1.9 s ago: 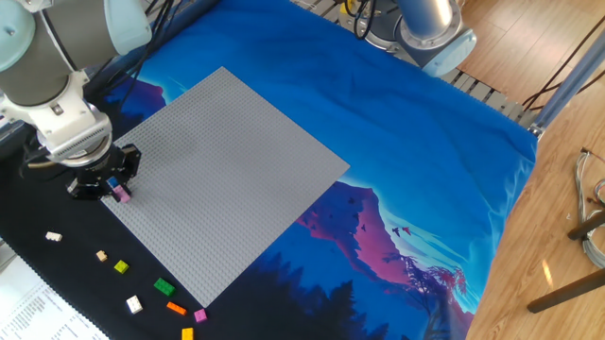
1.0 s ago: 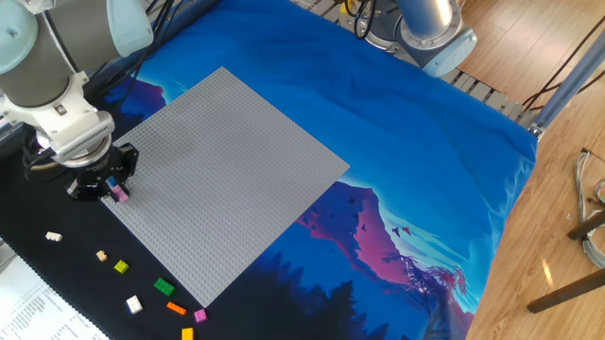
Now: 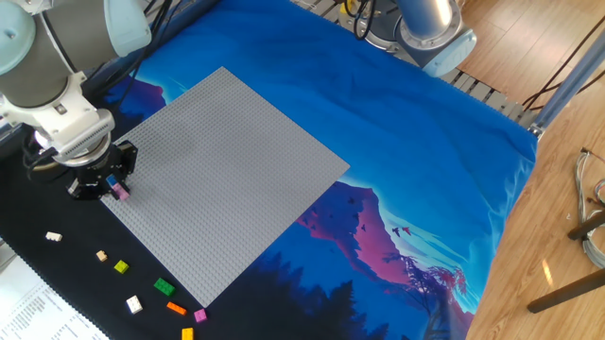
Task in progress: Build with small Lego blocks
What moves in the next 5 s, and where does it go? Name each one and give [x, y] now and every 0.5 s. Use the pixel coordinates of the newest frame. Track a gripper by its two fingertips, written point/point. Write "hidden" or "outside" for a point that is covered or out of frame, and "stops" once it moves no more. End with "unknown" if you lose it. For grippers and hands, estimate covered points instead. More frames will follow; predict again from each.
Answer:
gripper: [125, 190]/[117, 196] [128, 191]/[120, 197] [127, 192]/[120, 198] [123, 192]/[116, 198] [123, 195]/[116, 200] [121, 195]/[115, 201] [125, 190]/[109, 204] [127, 191]/[109, 205] [130, 188]/[117, 199] stops

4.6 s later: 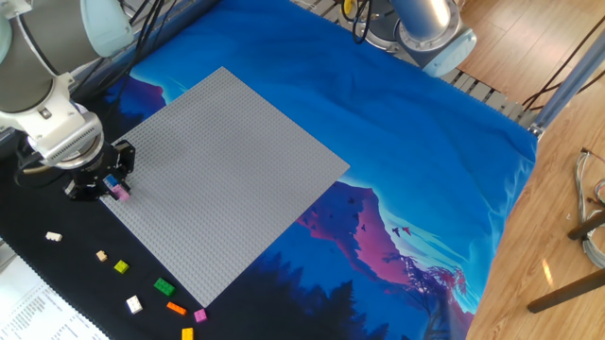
gripper: [129, 188]/[117, 197] [127, 190]/[115, 199] [125, 192]/[113, 201] [123, 194]/[112, 202] [123, 193]/[113, 201] [124, 191]/[111, 202] [125, 191]/[113, 199] [122, 192]/[115, 198] [120, 193]/[113, 199] [118, 194]/[106, 203] [115, 195]/[103, 204]

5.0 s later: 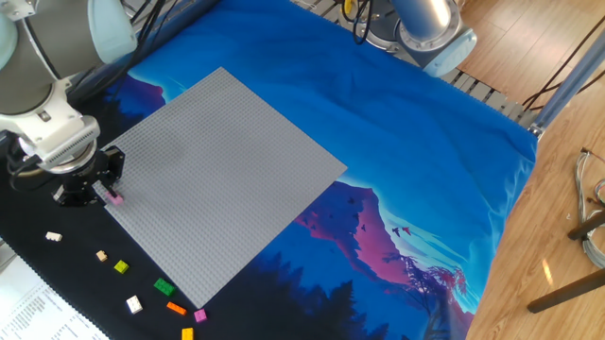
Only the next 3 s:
pink Lego brick: [114, 197] [108, 198] [103, 199] [101, 201] [107, 196] stops
gray Lego baseplate: [209, 181] [203, 182] [199, 184] [197, 186] [202, 182] stops
green Lego brick: [164, 287] [161, 289] [157, 292] stops
gripper: [114, 195]/[103, 204] [105, 196]/[94, 205] [101, 198]/[89, 207] [103, 199]/[88, 211] [107, 193]/[91, 206] [104, 187]/[96, 192] [107, 188]/[106, 189]

